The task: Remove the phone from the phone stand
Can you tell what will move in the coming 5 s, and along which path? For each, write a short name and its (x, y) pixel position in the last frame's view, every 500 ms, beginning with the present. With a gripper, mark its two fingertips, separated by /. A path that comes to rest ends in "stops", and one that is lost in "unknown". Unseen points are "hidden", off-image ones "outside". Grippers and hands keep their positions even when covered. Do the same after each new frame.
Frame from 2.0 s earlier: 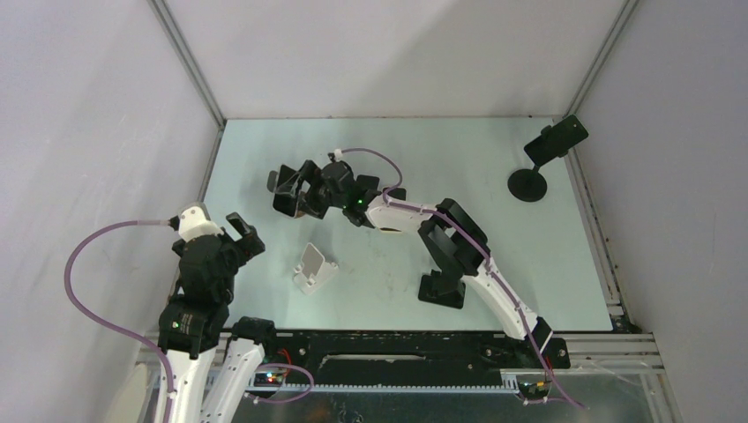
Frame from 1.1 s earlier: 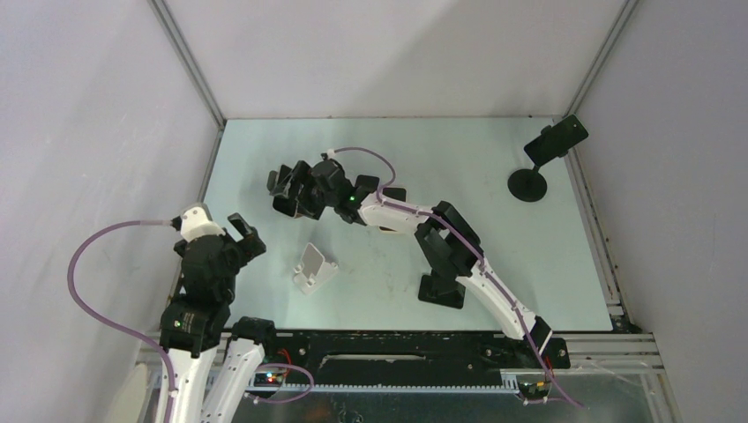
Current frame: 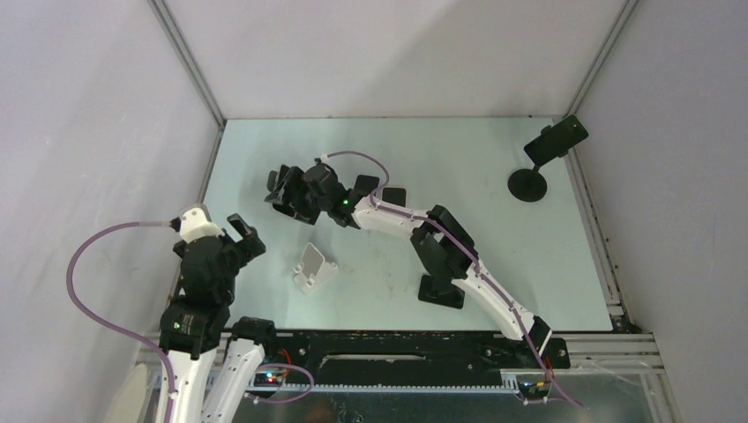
black phone: (286, 190) (287, 190) (288, 190) (289, 190) (291, 190) (292, 190) (318, 186) (344, 180) (394, 192) (432, 198) (427, 220)
robot's left gripper: (218, 245)/(252, 228) (218, 245)/(252, 228) (218, 245)/(252, 228) (218, 245)/(252, 228) (218, 245)/(252, 228) (218, 245)/(252, 228) (218, 245)/(252, 228) (218, 245)/(252, 228) (218, 245)/(252, 228) (227, 229)/(262, 213) (223, 222)/(257, 205)
robot's right gripper: (267, 199)/(290, 214) (268, 199)/(288, 213) (270, 200)/(288, 211) (273, 199)/(289, 211) (274, 200)/(290, 212) (276, 199)/(291, 212) (283, 190)/(297, 204) (319, 186)/(333, 200) (377, 198)/(390, 212) (417, 209)/(436, 220) (423, 223)/(438, 227)

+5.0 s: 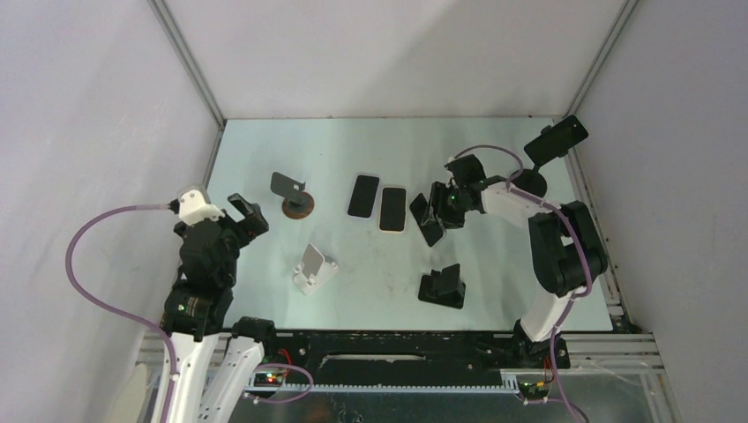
robot's left gripper: (221, 222)/(255, 204) (215, 226)/(250, 208) (218, 230)/(252, 212) (231, 225)/(266, 209) (239, 229)/(273, 215) stops
robot's right gripper: (423, 223)/(437, 227) (421, 224)/(435, 227) (426, 216)/(447, 220) (470, 189)/(499, 196) (539, 162)/(567, 185) (581, 132)/(605, 164) (577, 119)/(599, 150) (567, 109)/(588, 139) (557, 106)/(578, 131) (555, 114)/(576, 138) (558, 122)/(580, 146)

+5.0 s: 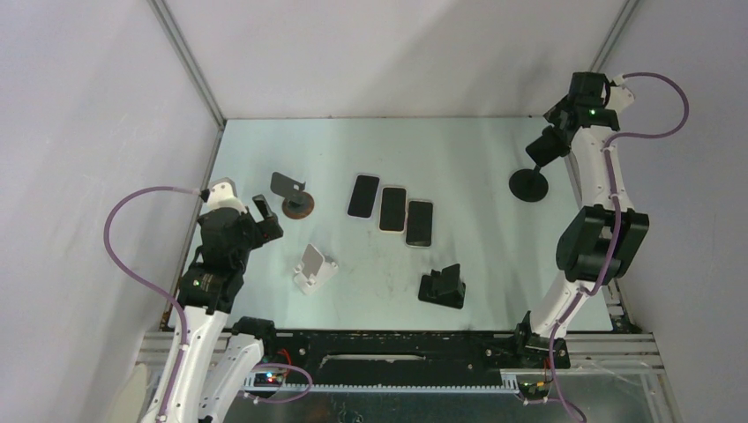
dark phone with teal edge: (556, 140) (556, 140) (556, 140) (547, 140) (516, 132) (466, 147) (411, 204) (398, 236) stops
black phone stand with round base: (536, 169) (536, 169) (536, 169) (530, 168) (502, 158) (454, 172) (403, 228) (395, 265) stops
robot's left gripper: (239, 227)/(274, 215) (239, 227)/(274, 215) (239, 227)/(274, 215) (240, 228)/(275, 216) (240, 227)/(275, 215) (238, 226)/(273, 214) (246, 214)/(279, 205) (274, 210)/(307, 208) (267, 213)/(304, 212) (316, 203)/(343, 217) (355, 214)/(370, 235)
robot's right gripper: (559, 122)/(580, 147) (559, 118)/(581, 143) (557, 119)/(577, 142) (554, 120)/(572, 138) (518, 115)/(541, 126) (434, 137)/(459, 130) (390, 207)/(407, 188) (380, 249)/(390, 229) (377, 247)/(389, 222) (382, 217)/(405, 198) (404, 197)/(428, 187)

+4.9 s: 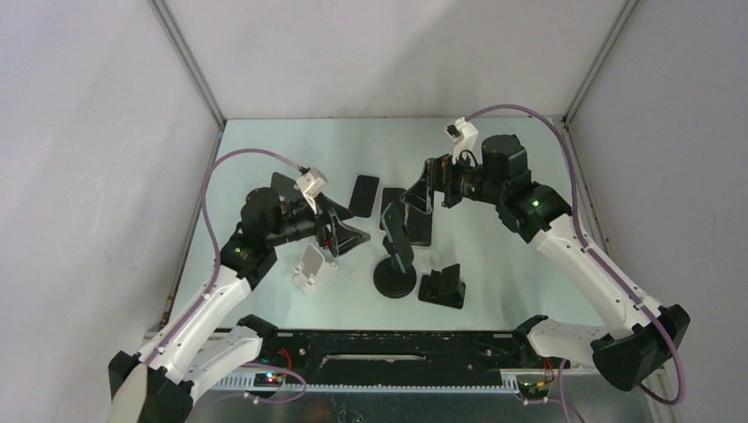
robot's left gripper: (354, 214)/(370, 235) (344, 219)/(363, 237) (326, 223)/(352, 232) (293, 214)/(327, 210) (291, 212)/(326, 207) (299, 202)/(332, 201) (318, 207)/(347, 213) stops
robot's right gripper: (402, 196)/(427, 185) (409, 198)/(434, 192) (456, 208)/(490, 218) (471, 215)/(506, 223) (461, 205)/(494, 211) (472, 186)/(505, 187) (424, 194)/(449, 186) (379, 214)/(402, 199) (373, 215)/(394, 197) (373, 223)/(393, 205) (375, 231)/(392, 215)

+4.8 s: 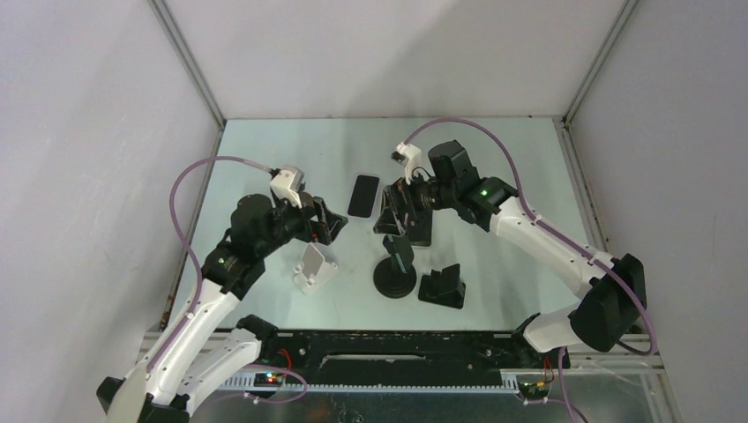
dark phone with teal edge: (397, 238) (397, 238) (397, 238) (398, 240) (399, 247) (400, 254) (401, 257) (401, 260) stops
black phone stand with round base: (395, 268) (395, 268) (395, 268) (395, 268) (396, 275) (396, 282) (396, 286) (396, 288) (396, 291) stops
robot's left gripper: (318, 210)/(346, 218) (319, 211)/(347, 219) (322, 212)/(349, 220) (333, 215)/(358, 223) (358, 225)/(375, 247) (374, 246)/(384, 267) (381, 247)/(388, 266) (390, 257)/(394, 275) (395, 264)/(397, 280) (396, 264)/(398, 283) (396, 267)/(399, 287)
robot's right gripper: (375, 228)/(393, 211) (376, 232)/(390, 218) (377, 232)/(390, 218) (378, 235)/(390, 220) (380, 248)/(389, 232) (380, 256)/(387, 237) (382, 260)/(388, 241) (381, 263)/(387, 244) stops

